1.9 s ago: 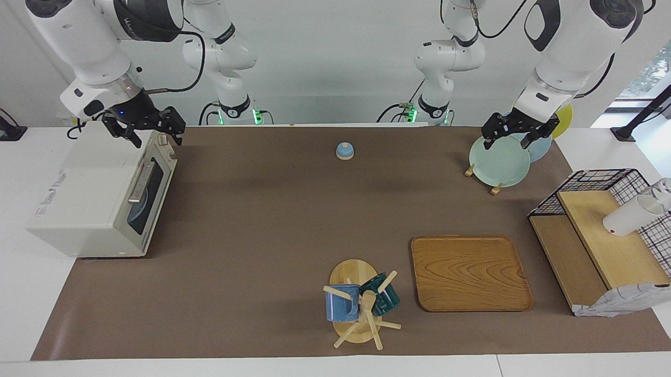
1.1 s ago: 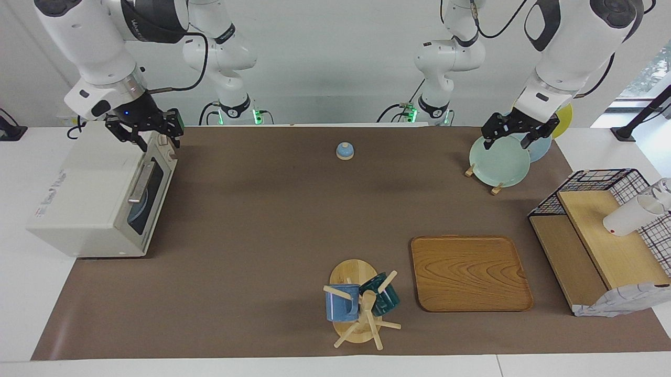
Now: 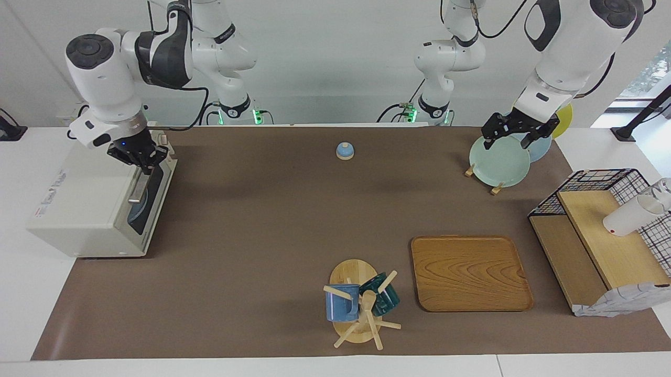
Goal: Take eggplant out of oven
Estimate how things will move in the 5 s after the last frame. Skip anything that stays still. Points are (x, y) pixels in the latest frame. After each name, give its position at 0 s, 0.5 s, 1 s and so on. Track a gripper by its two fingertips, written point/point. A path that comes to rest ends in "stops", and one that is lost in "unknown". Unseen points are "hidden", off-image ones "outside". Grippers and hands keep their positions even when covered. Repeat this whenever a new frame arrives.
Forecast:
toaster oven door: (153, 195) (154, 195) (163, 198) (174, 204) (181, 210) stops
light blue plate: (129, 200) (129, 200) (129, 200) (134, 201) (144, 203) (149, 204) (150, 204) (150, 204) (153, 206) (206, 204) (254, 200)
dark purple eggplant: hidden hidden hidden (126, 200) (131, 202) (136, 203) (136, 203) (136, 203) (140, 205) (194, 203) (243, 199)
robot's right gripper: (144, 174)/(145, 174) (144, 177)/(145, 177) (161, 180)/(161, 180) (199, 205)/(199, 205) (210, 217)/(210, 217) (220, 213)/(220, 213) (188, 201)/(206, 202) (175, 201)/(192, 200) (179, 203)/(182, 203) (213, 199)/(214, 198) (298, 188)/(299, 188)

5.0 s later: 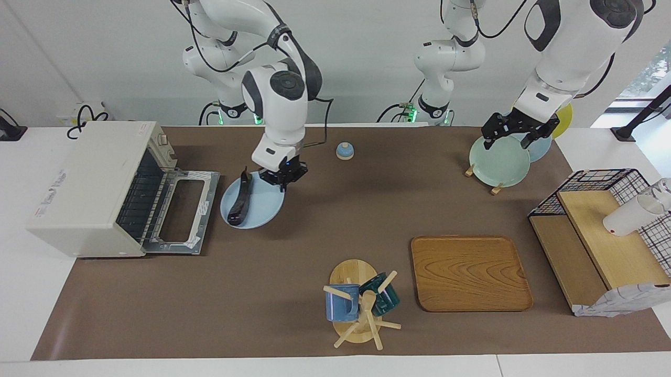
toaster oven door: (182, 213) (182, 213) (182, 213) (182, 213) (182, 213) (182, 213) (182, 213) (182, 212) (179, 209) (169, 203) (154, 196)
light blue plate: (252, 200) (300, 194) (334, 202) (347, 204) stops
dark purple eggplant: (241, 199) (289, 193) (323, 199) (337, 200) (340, 202) stops
robot's left gripper: (489, 147)/(523, 146) (489, 147)/(523, 146) (489, 147)/(523, 146) (489, 147)/(523, 146) (489, 147)/(523, 146) (484, 147)/(519, 147) (436, 155)/(469, 161) (359, 178)/(388, 187) (329, 194)/(355, 202) (326, 197)/(351, 205) (334, 202)/(343, 204)
robot's right gripper: (295, 189)/(296, 188) (345, 191)/(346, 191) (366, 197)/(366, 197) (373, 201)/(377, 200) (348, 201)/(358, 200) (271, 208)/(271, 208) (227, 210)/(227, 210) (218, 211)/(218, 211) (211, 205)/(211, 205) (189, 190)/(190, 190) (151, 175)/(152, 175)

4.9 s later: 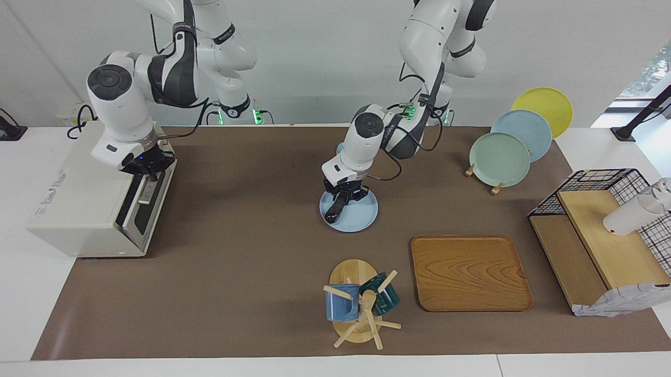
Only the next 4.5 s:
dark purple eggplant: (340, 202) (366, 208) (421, 226) (473, 253) (479, 266) stops
robot's left gripper: (332, 201)/(344, 204) (350, 206)/(359, 207) (431, 223)/(440, 223) (470, 254)/(478, 253) (470, 263)/(486, 261) (487, 233)/(517, 228) (499, 162)/(532, 159) (489, 155)/(521, 152) (491, 150)/(524, 147) (493, 150)/(525, 147)
robot's right gripper: (152, 177)/(152, 177) (151, 156)/(162, 154) (142, 153)/(180, 148) stops

